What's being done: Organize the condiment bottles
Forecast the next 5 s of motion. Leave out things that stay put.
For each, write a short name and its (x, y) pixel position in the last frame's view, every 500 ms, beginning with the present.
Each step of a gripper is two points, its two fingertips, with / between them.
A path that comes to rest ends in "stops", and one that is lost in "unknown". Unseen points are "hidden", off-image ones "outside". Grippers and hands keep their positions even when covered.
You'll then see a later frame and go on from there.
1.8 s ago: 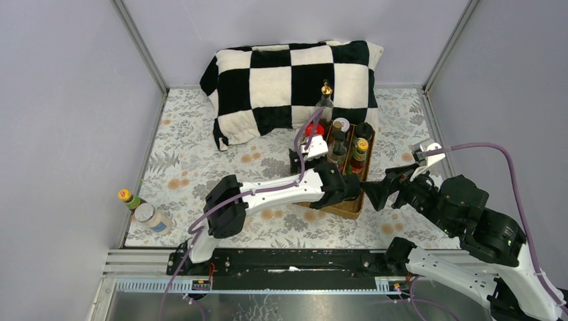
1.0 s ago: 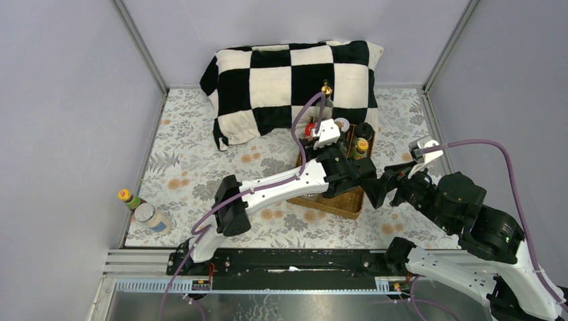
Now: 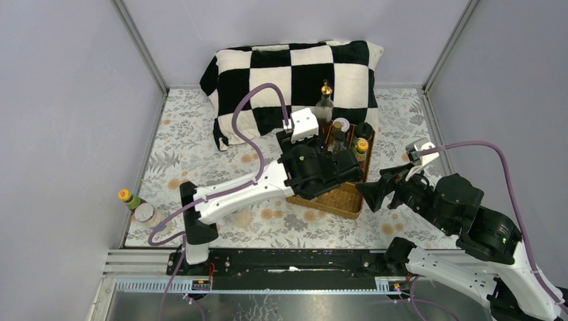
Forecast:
left gripper: (282, 134)/(321, 127) (303, 139)/(342, 140) (301, 134)/(336, 136) (299, 129)/(330, 133) (297, 123)/(324, 129) (282, 124)/(312, 125) (265, 124)/(300, 122) (243, 130)/(279, 125) (200, 156)/(222, 150) (154, 176)/(172, 176) (129, 195)/(147, 196)
right gripper: (357, 185)/(374, 211) (360, 187)/(376, 212) (357, 188)/(373, 212) (353, 189)/(369, 213) (350, 191)/(366, 213) (344, 194)/(361, 215) (339, 198)/(356, 217) (334, 202)/(352, 219) (331, 206)/(348, 222) (326, 209)/(343, 223) (318, 211)/(335, 223)

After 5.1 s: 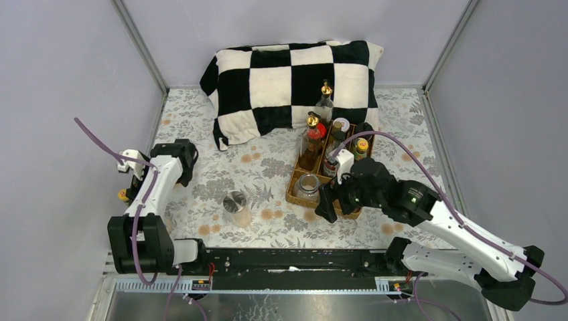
yellow-capped sauce bottle with green label: (132, 201) hidden hidden (184, 172) (210, 163) (256, 148) (290, 150) (328, 157) (358, 178) (360, 177) (357, 173)
left gripper: (124, 199)/(142, 200) (118, 195)/(132, 201) (115, 184)/(125, 193) (145, 171)/(158, 176) (201, 154)/(216, 154) (248, 138)/(263, 139) (284, 138)/(298, 140) (323, 143)/(337, 147) (357, 163)/(370, 169) (359, 163)/(372, 170) (356, 158)/(369, 164)
right gripper: (316, 211)/(333, 223) (310, 209)/(325, 219) (308, 210)/(322, 219) (308, 210)/(322, 219) (313, 203)/(328, 214) (324, 193)/(340, 209) (334, 191)/(348, 208) (345, 187)/(359, 207) (359, 185)/(371, 206) (365, 188)/(377, 210) (364, 190)/(375, 212)

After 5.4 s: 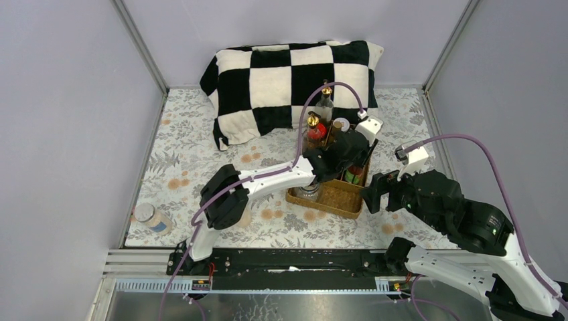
glass jar of beige powder: (237, 208) (237, 208) (237, 208) (237, 208) (237, 208) (237, 208) (237, 208) (236, 208) (229, 208) (221, 207) (220, 208)
left gripper: (353, 157)/(367, 161) (352, 154)/(370, 158) (348, 136)/(378, 143) (308, 143)/(344, 145) (257, 157)/(300, 152) (223, 160)/(265, 143) (212, 151)/(259, 135) (199, 140)/(251, 125) (176, 137)/(218, 119) (153, 135)/(185, 114) (150, 135)/(183, 116)
right gripper: (362, 192)/(373, 213) (361, 194)/(371, 214) (358, 196)/(369, 216) (348, 202)/(362, 219) (336, 209)/(353, 223) (324, 215)/(342, 227) (290, 209)/(309, 221) (258, 204)/(279, 214) (244, 213)/(264, 223) (231, 222)/(249, 231) (213, 212)/(233, 225)

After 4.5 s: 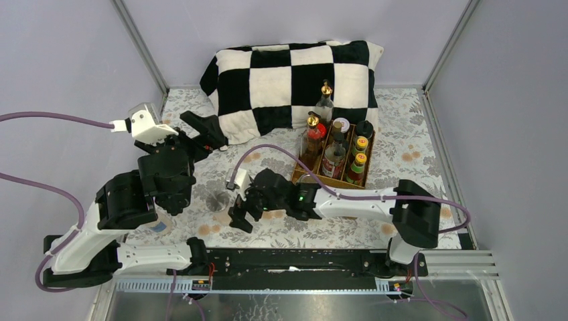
glass jar of beige powder: (221, 207) (220, 208) (219, 208) (225, 206) (236, 200) hidden hidden hidden hidden (351, 195) (351, 195)
left gripper: (153, 135)/(186, 114) (150, 135)/(183, 115) (149, 136)/(181, 116) (144, 138)/(177, 118) (152, 138)/(189, 118) (163, 138)/(211, 117) (177, 135)/(230, 117) (185, 134)/(240, 117) (188, 134)/(243, 118) (192, 130)/(246, 113) (197, 134)/(236, 120)
right gripper: (231, 222)/(249, 231) (213, 212)/(233, 225) (200, 206)/(221, 221) (207, 201)/(227, 216) (238, 193)/(257, 210) (287, 186)/(300, 205) (324, 180)/(339, 196) (341, 182)/(360, 190) (343, 185)/(365, 190) (351, 174)/(359, 188) (348, 161)/(348, 186)

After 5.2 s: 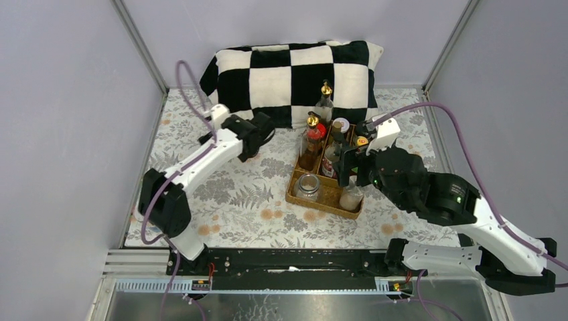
silver-lidded shaker with blue label: (153, 218) hidden hidden (153, 218) hidden hidden (178, 187) hidden hidden hidden hidden
left gripper: (200, 141)/(226, 131) (174, 184)/(199, 197) (150, 203)/(175, 216) (133, 212)/(157, 219) (129, 212)/(152, 218) (126, 210)/(149, 215) (146, 192)/(169, 195) (190, 169)/(213, 171) (237, 153)/(261, 154) (284, 147)/(309, 149) (319, 166)/(343, 172)
right gripper: (341, 158)/(343, 185) (329, 177)/(338, 199) (322, 184)/(333, 204) (319, 188)/(330, 207) (319, 191)/(331, 210) (318, 192)/(328, 211) (319, 192)/(329, 211) (326, 190)/(337, 210) (337, 186)/(348, 207) (350, 181)/(359, 205) (363, 178)/(368, 204)

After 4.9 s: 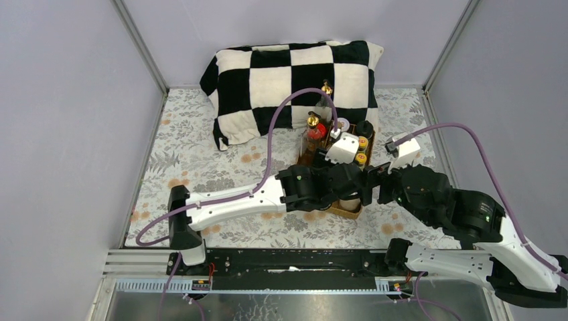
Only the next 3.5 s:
left gripper: (318, 162)/(343, 168) (322, 177)/(344, 182) (319, 171)/(348, 178) (315, 164)/(353, 173) (308, 156)/(353, 167) (224, 136)/(271, 131) (202, 125)/(244, 114) (201, 125)/(239, 114)
right gripper: (362, 177)/(367, 204) (366, 181)/(371, 205) (364, 182)/(369, 206) (362, 182)/(366, 206) (359, 182)/(363, 206) (361, 175)/(368, 199) (346, 142)/(346, 167) (336, 109)/(338, 142)

